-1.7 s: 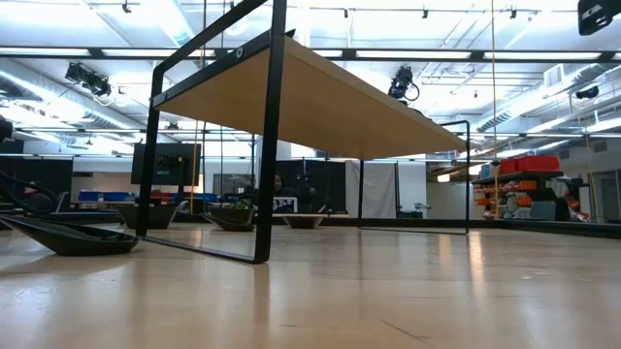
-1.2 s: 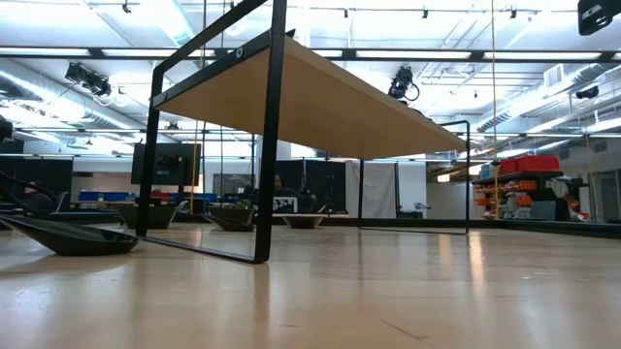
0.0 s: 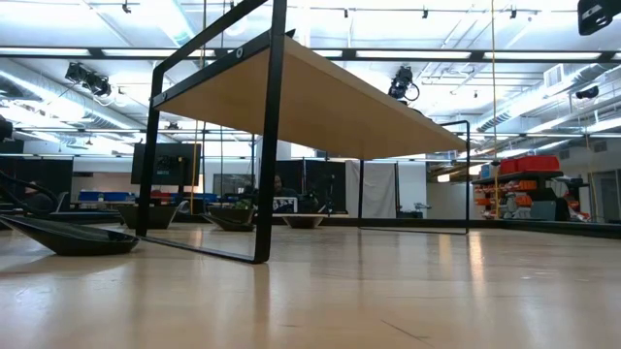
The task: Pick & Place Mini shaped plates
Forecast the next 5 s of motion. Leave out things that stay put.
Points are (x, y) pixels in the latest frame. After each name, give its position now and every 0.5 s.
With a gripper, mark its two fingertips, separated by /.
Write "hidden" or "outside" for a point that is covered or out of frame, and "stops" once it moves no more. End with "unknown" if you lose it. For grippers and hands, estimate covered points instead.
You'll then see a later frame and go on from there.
robot's left gripper: outside outside outside outside outside outside (172, 25)/(178, 13) (191, 69)/(205, 53) (206, 111)/(223, 101) (204, 135)/(225, 130) (205, 151)/(230, 150)

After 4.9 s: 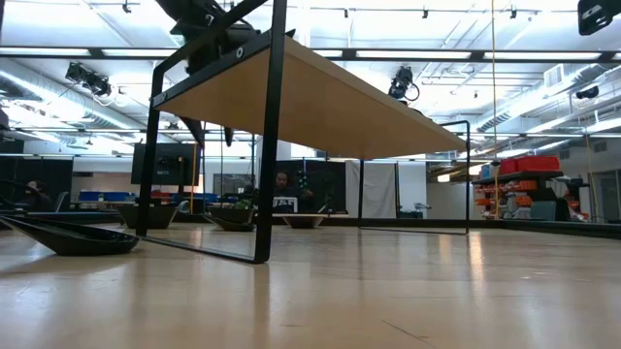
black curved mini plate: (232, 216) (232, 216) (232, 216) (232, 216) (232, 216) (232, 216) (232, 216) (232, 216) (233, 216) (234, 215) (252, 189)
robot's left gripper: (205, 148)/(230, 146) (197, 164)/(222, 168) (203, 190)/(229, 191) (209, 195)/(234, 192) (201, 212)/(227, 208) (198, 219)/(221, 216) (206, 216)/(219, 214) (210, 215)/(217, 214) (215, 214)/(216, 214) (219, 212)/(220, 212) (227, 186)/(228, 186)

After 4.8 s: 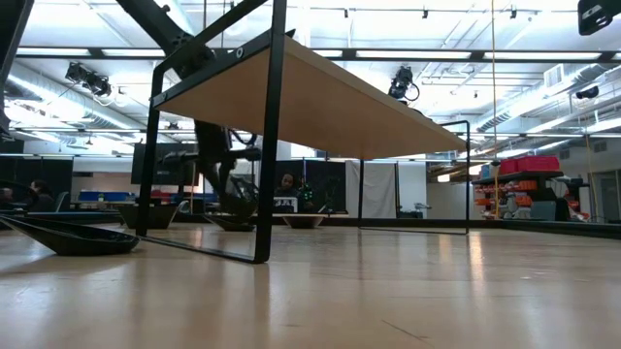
black curved mini plate: (240, 207) (270, 162) hidden (349, 58) (372, 56) (386, 66) (395, 80) (401, 96) (408, 112) stops
robot's left gripper: (224, 198)/(224, 198) (251, 159)/(251, 159) (302, 96)/(302, 96) (332, 67)/(332, 66) (357, 60)/(357, 60) (375, 73)/(375, 72) (376, 94)/(377, 93) (376, 102)/(377, 101) (375, 105)/(380, 95) (369, 103)/(376, 91) (351, 106)/(362, 89)

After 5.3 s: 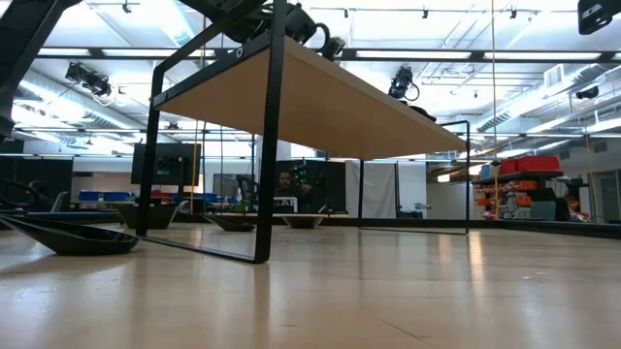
black flared mini plate: (303, 222) (303, 222) (303, 222) (303, 222) (303, 222) (303, 222) (303, 222) (303, 221) (303, 217) (298, 191) hidden
robot's left gripper: (341, 117)/(355, 98) (302, 145)/(317, 133) (293, 170)/(310, 161) (284, 198)/(302, 193) (275, 214)/(293, 211) (280, 224)/(295, 221) (284, 223)/(291, 222) (288, 222)/(290, 222) (287, 212)/(288, 212) (287, 176)/(287, 176) (300, 125)/(300, 125)

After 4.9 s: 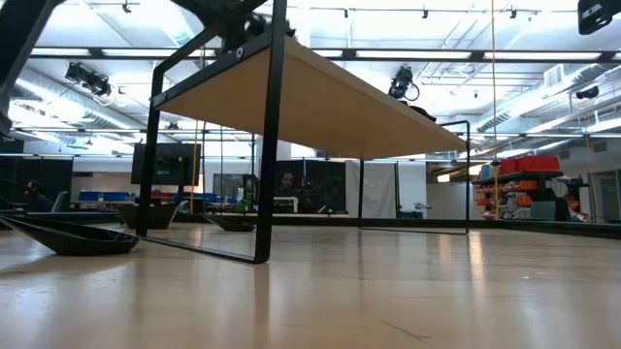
black flared mini plate: hidden hidden (339, 80) (347, 64) (354, 66) (361, 73) (367, 80) (378, 79) (381, 86) hidden hidden
robot's left gripper: (298, 133)/(298, 133) (309, 95)/(309, 95) (319, 84)/(319, 84) (324, 69)/(324, 68) (339, 75)/(339, 74) (336, 84)/(336, 84) (336, 89)/(336, 88) (348, 88)/(348, 88) (347, 91)/(351, 88) (343, 94)/(354, 86) (338, 91)/(355, 78)

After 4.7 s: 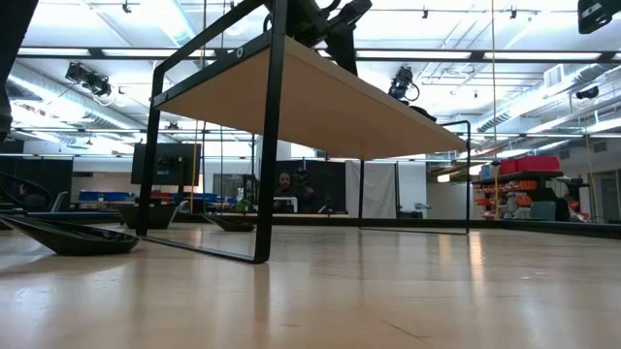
robot's left gripper: (341, 96)/(356, 84) (336, 88)/(354, 74) (308, 86)/(326, 74) (294, 95)/(309, 86) (268, 113)/(276, 107) (251, 124)/(255, 117) (229, 154)/(233, 146) (212, 192)/(213, 186) (218, 205)/(218, 202) (223, 208)/(223, 205) (218, 221)/(218, 219)

